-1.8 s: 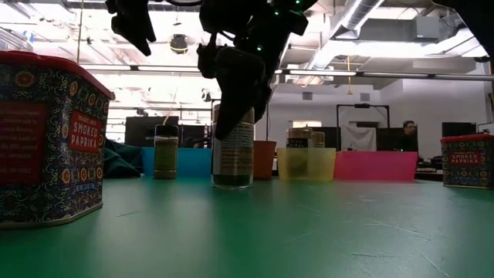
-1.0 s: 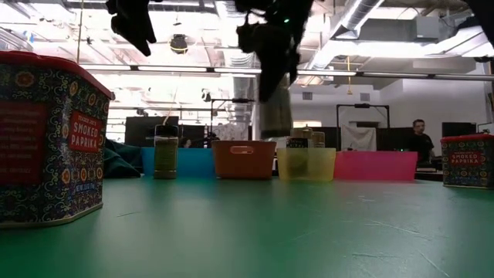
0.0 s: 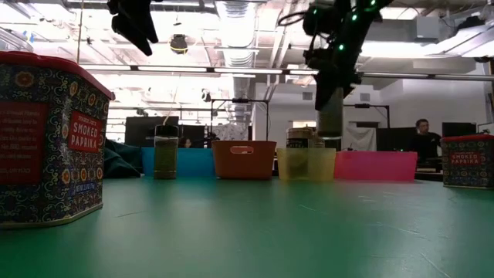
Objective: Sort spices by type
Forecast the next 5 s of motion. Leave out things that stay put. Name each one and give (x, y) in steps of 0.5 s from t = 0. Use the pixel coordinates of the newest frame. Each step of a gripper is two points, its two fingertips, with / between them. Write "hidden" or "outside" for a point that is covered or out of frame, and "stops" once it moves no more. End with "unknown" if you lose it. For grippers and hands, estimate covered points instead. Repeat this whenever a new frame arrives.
glass jar of green herbs: (330, 112) (318, 127) (319, 137) (318, 150) (316, 154) stops
green spice bottle with black cap: (166, 152) (166, 152) (166, 152) (166, 152) (166, 152) (166, 152) (166, 152) (166, 152) (164, 145) (203, 123) (244, 109)
robot's left gripper: (152, 54)/(156, 44) (151, 55)/(157, 44) (151, 55)/(157, 44) (151, 54)/(157, 44) (153, 61)/(158, 49) (162, 111)/(167, 106) (168, 130)/(174, 126) (166, 145)/(170, 141) (161, 148)/(162, 146) (211, 94)/(215, 87) (245, 109)/(252, 103)
robot's right gripper: (316, 110)/(327, 111) (304, 122)/(315, 123) (305, 131)/(316, 133) (310, 137)/(325, 141) (329, 124)/(344, 127) (324, 84)/(342, 96) (324, 78)/(343, 89) (324, 78)/(342, 89) (324, 79)/(341, 89) (323, 80)/(341, 90) (319, 76)/(337, 88)

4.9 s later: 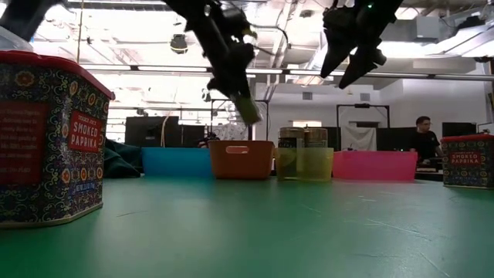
green spice bottle with black cap: (243, 103) (247, 135) (254, 155) (258, 156) stops
robot's left gripper: (241, 104)/(248, 98) (249, 130)/(256, 127) (245, 141)/(253, 140) (240, 116)/(250, 113) (225, 47)/(227, 26) outside (126, 48)/(108, 23) (113, 73)/(109, 53) (105, 109)/(90, 103) (65, 120)/(33, 108) (57, 121)/(30, 111)
robot's right gripper: (321, 78)/(339, 89) (317, 75)/(337, 88) (318, 76)/(337, 88) (318, 79)/(337, 89) (318, 73)/(337, 87) (318, 67)/(339, 84) (338, 77)/(356, 89) (348, 67)/(355, 84) (341, 53)/(346, 74) (333, 48)/(340, 71) (327, 54)/(337, 74)

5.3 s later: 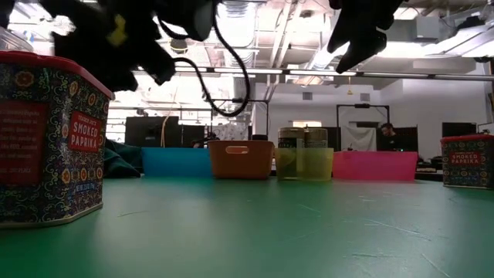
red spice bottle with black cap: hidden (163, 114) (228, 100) (230, 133) (235, 149) (238, 162) (238, 162) hidden hidden hidden hidden
robot's left gripper: (68, 115)/(52, 106) (167, 91)/(168, 81) (217, 93)/(223, 87) (218, 129)/(223, 126) (230, 128)/(237, 124) (229, 104)/(238, 98) (245, 134)/(260, 132) (246, 150)/(263, 151) (248, 163)/(265, 164) (249, 165)/(259, 166) (252, 156)/(257, 156)
robot's right gripper: (328, 54)/(337, 74) (327, 55)/(338, 74) (326, 55)/(338, 75) (325, 55)/(338, 76) (324, 55)/(339, 76) (326, 57)/(340, 77) (332, 55)/(348, 77) (336, 48)/(354, 73) stops

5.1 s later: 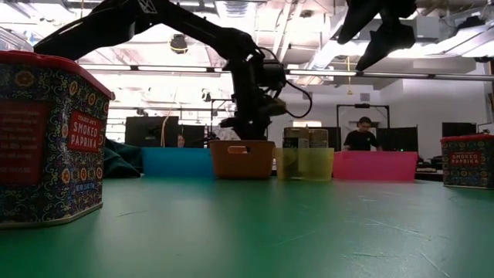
red spice bottle with black cap: hidden hidden hidden hidden hidden (239, 157) (239, 129) (239, 86) (245, 65) (253, 50) (253, 39)
robot's left gripper: (251, 155)/(256, 154) (239, 139)/(246, 137) (244, 135)/(252, 132) (247, 153)/(263, 149) (247, 166)/(261, 167) (243, 169)/(252, 169) (245, 131)/(252, 129) (241, 88)/(247, 86) (253, 59)/(257, 54) (258, 50)/(263, 44) (260, 47)/(265, 40)
robot's right gripper: (340, 46)/(357, 71) (340, 45)/(358, 71) (338, 45)/(357, 70) (342, 39)/(361, 67) (342, 39)/(361, 67) (342, 39)/(361, 68) (341, 41)/(361, 68) (299, 27)/(319, 51) (281, 61)/(305, 79) (266, 44)/(285, 65) (263, 28)/(280, 47)

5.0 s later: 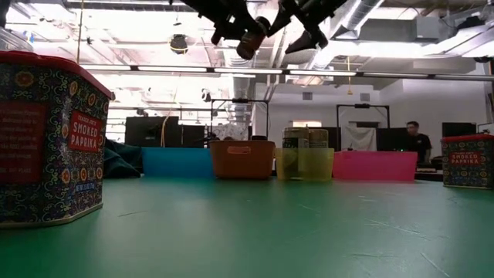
red spice bottle with black cap: (253, 39) hidden hidden hidden hidden hidden hidden (257, 62) (264, 47) (272, 33) (272, 35)
robot's left gripper: (260, 47)/(265, 40) (252, 61)/(259, 53) (237, 94)/(244, 88) (240, 149)/(251, 147) (244, 164)/(258, 166) (244, 171)/(252, 171) (247, 132)/(254, 130) (263, 64)/(268, 61) (270, 45)/(274, 43) (278, 32)/(282, 30) (275, 36)/(281, 33)
robot's right gripper: (263, 28)/(280, 47) (261, 27)/(277, 47) (276, 44)/(295, 61) (311, 35)/(331, 50) (326, 30)/(347, 45) (326, 30)/(347, 44) (323, 29)/(343, 44) (287, 19)/(303, 44) (269, 19)/(285, 45) (270, 21)/(284, 44) (271, 21)/(279, 36)

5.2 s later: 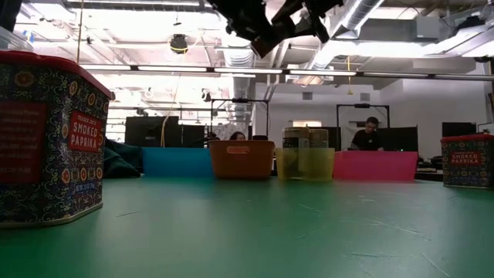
red spice bottle with black cap: (272, 36) (262, 64) (243, 110) (248, 151) stops
robot's left gripper: (268, 41)/(276, 37) (220, 22)/(230, 13) (187, 23)/(198, 6) (182, 23)/(193, 3) (182, 23)/(193, 2) (157, 37)/outside (98, 54)/outside (125, 52)/(14, 12) (120, 72)/(8, 59) (92, 70)/outside (103, 50)/outside
robot's right gripper: (272, 22)/(280, 36) (260, 51)/(269, 63) (238, 98)/(249, 104) (242, 135)/(253, 136) (244, 134)/(260, 136) (269, 72)/(285, 78) (289, 41)/(310, 50) (298, 33)/(321, 43) (302, 34)/(325, 43) stops

